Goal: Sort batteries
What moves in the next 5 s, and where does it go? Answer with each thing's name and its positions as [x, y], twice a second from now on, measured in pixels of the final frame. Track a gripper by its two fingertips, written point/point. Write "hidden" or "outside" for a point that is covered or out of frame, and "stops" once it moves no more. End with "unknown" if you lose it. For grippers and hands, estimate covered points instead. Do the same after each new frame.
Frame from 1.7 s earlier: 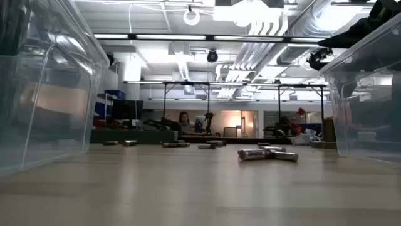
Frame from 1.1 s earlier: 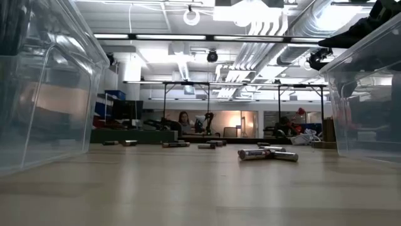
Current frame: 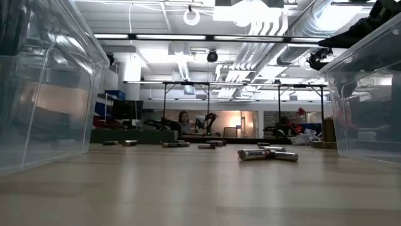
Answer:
clear plastic bin: [383, 97] [383, 97] [383, 97] [383, 97] [383, 97] [381, 97] [360, 95] [335, 91] stops
silver Energizer battery: [284, 156] [284, 156] [284, 156] [284, 156] [284, 156] [284, 156] [280, 156] [272, 154] stops
robot's right gripper: [318, 47]/[311, 67] [318, 47]/[311, 67] [318, 47]/[311, 67] outside/[318, 18] outside [395, 53]/[400, 68] [307, 96]/[316, 105] [265, 45]/[273, 47] [261, 92]/[272, 92] [257, 141]/[268, 140] [258, 148]/[259, 148]

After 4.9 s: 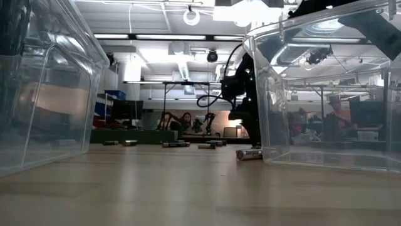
black and copper Duracell battery: [262, 144] hidden hidden hidden [339, 156] [339, 156] [339, 156] [339, 156] [339, 156] [336, 156] [319, 159]
black and copper Duracell battery: [220, 143] [220, 143] [220, 143] [220, 143] [220, 143] [220, 143] [221, 143] [223, 125] hidden [351, 152] [349, 151]
black and copper Duracell battery: [214, 144] [214, 144] [214, 144] [214, 144] [214, 144] [214, 144] [214, 144] [211, 144] [198, 144] [191, 145] [191, 145]
robot's left gripper: [102, 56]/[96, 43] [102, 56]/[96, 43] [102, 56]/[96, 43] [102, 56]/[96, 43] [103, 56]/[96, 44] [101, 22]/[94, 4] [102, 32]/[99, 15] [103, 29]/[98, 11] [129, 20]/[126, 3] [178, 52]/[180, 38] [170, 124]/[176, 121]
robot's right gripper: [258, 149]/[262, 149] [251, 98]/[251, 98] [320, 18]/[321, 19] [288, 21]/[296, 33] [219, 78]/[227, 83] [212, 126]/[218, 127] [215, 145]/[222, 145] [219, 126]/[220, 126] [249, 50]/[250, 51] [317, 51]/[321, 57] [313, 33]/[320, 40]

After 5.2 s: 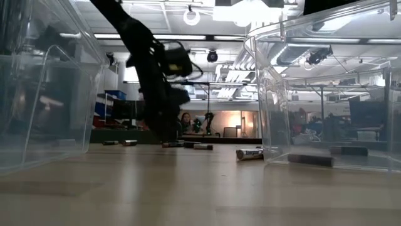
black and copper Duracell battery: [171, 145] [169, 145] [220, 54] hidden [372, 158] stops
black and copper Duracell battery: [192, 144] [192, 144] [192, 144] [192, 144] [192, 144] [192, 144] [190, 145] [230, 50] hidden hidden hidden
robot's left gripper: [167, 145]/[175, 144] [169, 150]/[169, 150] [223, 39]/[223, 38] [292, 20]/[293, 17] [246, 47]/[245, 34] [198, 126]/[194, 127] [187, 154]/[186, 155] [231, 54]/[232, 52] [289, 34]/[292, 26] [204, 57]/[204, 49] [206, 126]/[210, 124]
robot's right gripper: [306, 23]/[315, 30] [304, 21]/[313, 28] [298, 24]/[308, 28] [287, 26]/[296, 30] [284, 26]/[293, 31] [274, 26]/[282, 32] [272, 25]/[281, 31] [272, 25]/[280, 31] [268, 26]/[277, 32] [264, 22]/[271, 32] [253, 35]/[261, 43]

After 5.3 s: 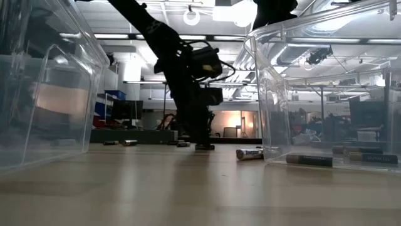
silver Energizer battery: [205, 148] [192, 116] hidden hidden hidden hidden hidden hidden hidden [31, 151] [20, 152]
robot's left gripper: [200, 155]/[204, 155] [195, 114]/[195, 114] [82, 38]/[82, 37] [27, 56]/[26, 47] [74, 75]/[82, 72] [72, 131]/[85, 130] [58, 151]/[66, 153] [102, 107]/[104, 106] [59, 22]/[58, 18] [60, 36]/[36, 7] [148, 29]/[146, 18]
robot's right gripper: [254, 36]/[261, 43] [254, 37]/[261, 44] [252, 36]/[258, 42] [247, 38]/[254, 45] [243, 36]/[249, 43] [242, 35]/[248, 42] [242, 35]/[248, 42] [241, 35]/[247, 42] [241, 36]/[248, 42] [240, 33]/[247, 42] [332, 50]/[332, 53]

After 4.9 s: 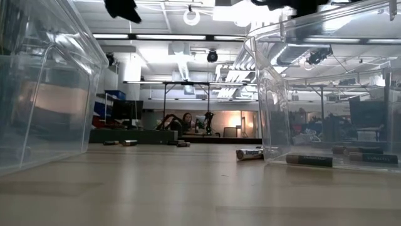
clear plastic bin: [335, 91] [340, 94] [346, 102] [329, 108] [309, 111] [305, 112] [297, 110] [291, 110] [294, 111] [296, 113] [296, 113]
black and copper Duracell battery: [309, 161] [314, 159] [337, 155] [342, 152] [331, 150] [328, 149] [325, 148] [320, 148] [322, 148] stops
black and copper Duracell battery: [348, 151] [349, 150] [335, 147] [302, 145] [278, 143] [273, 143] [261, 142] [249, 142] hidden hidden hidden
black and copper Duracell battery: [373, 158] [373, 157] [383, 155] [368, 152] [345, 149] [341, 149] [333, 148] [323, 147] stops
black and copper Duracell battery: [363, 151] [368, 151] [359, 149] [322, 146] [289, 144] [278, 143] [264, 143] [252, 142] hidden hidden hidden
silver Energizer battery: [18, 153] [28, 151] [40, 151] [48, 151] stops
silver Energizer battery: [272, 154] [272, 154] [272, 154] [272, 154] [272, 154] [272, 154] [272, 154] [272, 154] [272, 154] [272, 154] [290, 155]
robot's left gripper: [141, 23]/[138, 10] [179, 44]/[183, 36] [177, 50]/[180, 42] [173, 55]/[176, 47] [172, 56]/[175, 48] [171, 56]/[174, 49] [170, 57]/[173, 50] [169, 58]/[172, 51] [170, 58]/[173, 50] [170, 58]/[173, 50] [171, 40]/[174, 31]
robot's right gripper: [301, 37]/[302, 44] [354, 108]/[354, 108] [350, 100]/[350, 100] [293, 104]/[293, 104] [258, 82]/[258, 82] [240, 27]/[240, 27] [255, 87]/[261, 99] [243, 69]/[248, 78] [237, 94]/[239, 104] [247, 149]/[240, 147] [250, 164]/[247, 163]

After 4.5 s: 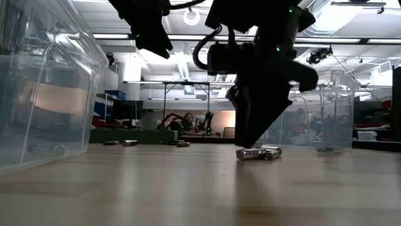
clear plastic bin: [41, 87] [41, 87] [41, 87] [41, 87] [44, 87] [62, 89] [97, 89] [108, 89] [108, 89] [118, 85] [120, 85]
silver Energizer battery: [51, 151] [51, 151] [51, 151] [51, 151] [58, 151] [93, 152] [153, 152] [188, 153] [198, 153] stops
silver Energizer battery: [41, 149] [41, 149] [41, 149] [41, 149] [42, 150] [46, 151] [108, 151] [136, 152] [142, 152] [146, 148] [163, 151]
silver Energizer battery: [251, 154] hidden hidden hidden hidden hidden [165, 152] [132, 153] [107, 155] [104, 147] [103, 146]
silver Energizer battery: [272, 154] [290, 155] [309, 156] [324, 157] [326, 157] [326, 157] [326, 157] [326, 157] [326, 157] [337, 158] [351, 159]
robot's left gripper: [170, 58]/[173, 50] [171, 40]/[174, 31] outside [24, 13]/[25, 12] outside outside [73, 67]/[73, 67] [96, 33]/[96, 33] [92, 35]/[92, 35] [91, 32]/[91, 32] [93, 28]/[93, 28]
robot's right gripper: [247, 149]/[240, 147] [250, 164]/[247, 163] [166, 69]/[166, 70] [135, 2]/[136, 4] outside outside [153, 2]/[153, 6] outside/[189, 5] [335, 89]/[332, 93] [310, 160]/[328, 158] [315, 148]/[330, 145]

